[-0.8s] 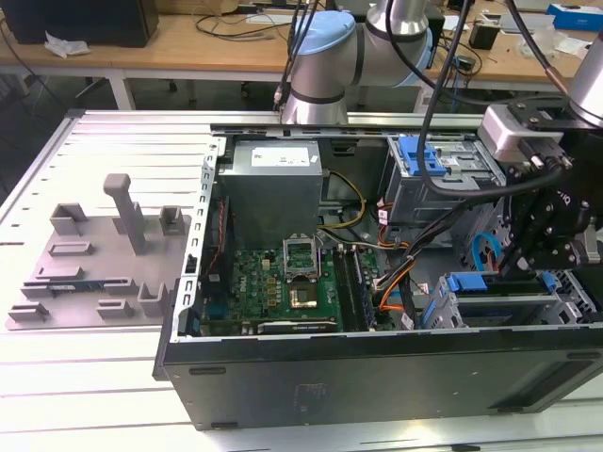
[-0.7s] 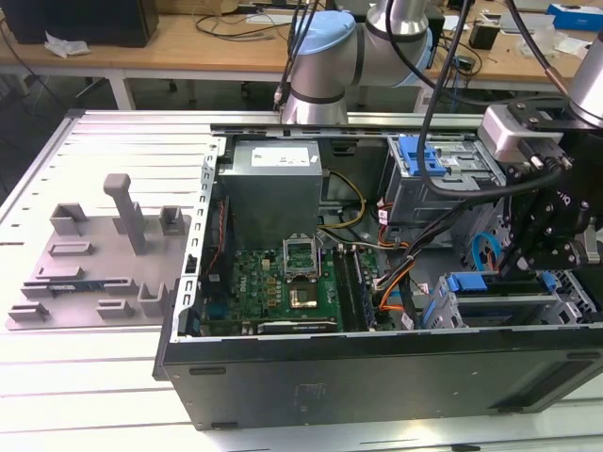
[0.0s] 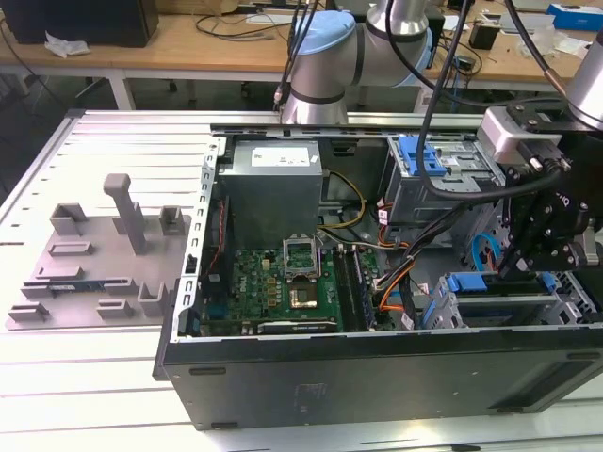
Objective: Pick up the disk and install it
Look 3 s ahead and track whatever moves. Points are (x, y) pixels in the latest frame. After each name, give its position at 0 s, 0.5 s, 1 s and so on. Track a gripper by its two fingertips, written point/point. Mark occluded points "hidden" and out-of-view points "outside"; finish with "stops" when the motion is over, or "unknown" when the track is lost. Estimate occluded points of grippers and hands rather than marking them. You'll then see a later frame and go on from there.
gripper: (512, 262)/(514, 266) (511, 262)/(514, 267) (511, 262)/(513, 267) (511, 257)/(517, 267) (517, 247)/(523, 256) (519, 233)/(525, 242) (520, 221)/(520, 222)

